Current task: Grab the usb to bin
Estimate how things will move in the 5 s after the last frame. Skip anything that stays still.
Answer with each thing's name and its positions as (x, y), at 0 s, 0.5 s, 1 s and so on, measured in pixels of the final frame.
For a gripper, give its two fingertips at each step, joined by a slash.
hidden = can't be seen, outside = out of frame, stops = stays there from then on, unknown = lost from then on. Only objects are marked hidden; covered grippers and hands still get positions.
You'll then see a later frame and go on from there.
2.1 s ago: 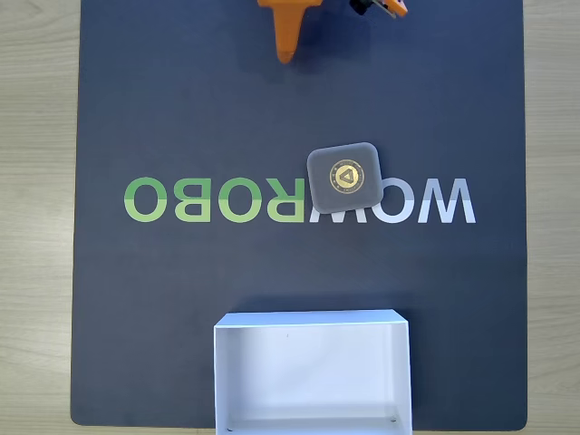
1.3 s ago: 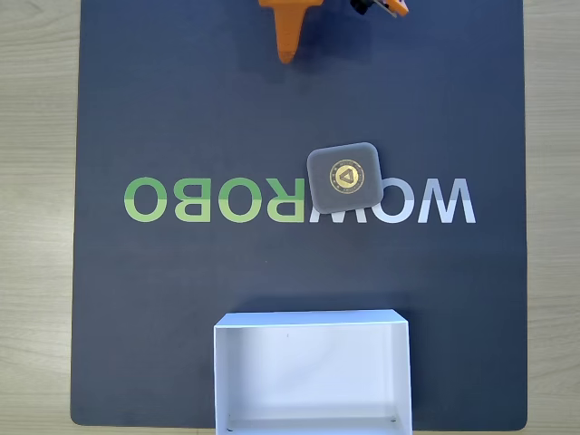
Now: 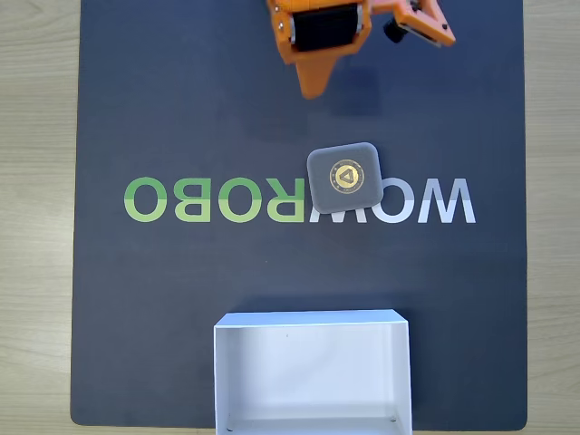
gray USB case with gold emblem: (345, 178) (345, 178) (345, 178) (345, 179) (344, 179) (344, 179) (344, 175) (344, 168) (328, 136) (303, 85) (296, 24)
gripper: (311, 82)/(312, 83) (321, 135)/(336, 171) (351, 136)/(381, 190) (351, 139)/(379, 192) (350, 108)/(379, 166) (333, 129)/(356, 186) (332, 126)/(355, 181) (329, 123)/(349, 176) (332, 143)/(348, 183) (308, 138)/(330, 183) (270, 39)/(286, 25)

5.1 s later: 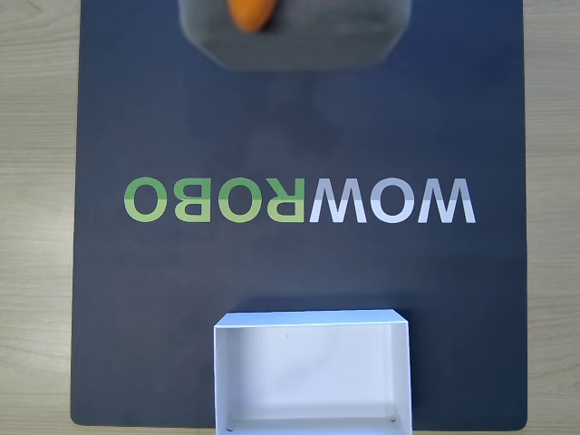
gray USB case with gold emblem: (295, 11) (339, 316) (331, 392) (327, 392) (323, 390) (319, 385) stops
gripper: (273, 76)/(288, 74) (326, 298)/(345, 357) (327, 349)/(338, 409) (326, 358)/(336, 413) (326, 357)/(337, 420) (325, 350)/(346, 432) (302, 365)/outside (302, 205)/(303, 207) (310, 106)/(310, 106) (310, 79)/(310, 79) (305, 52)/(305, 52)

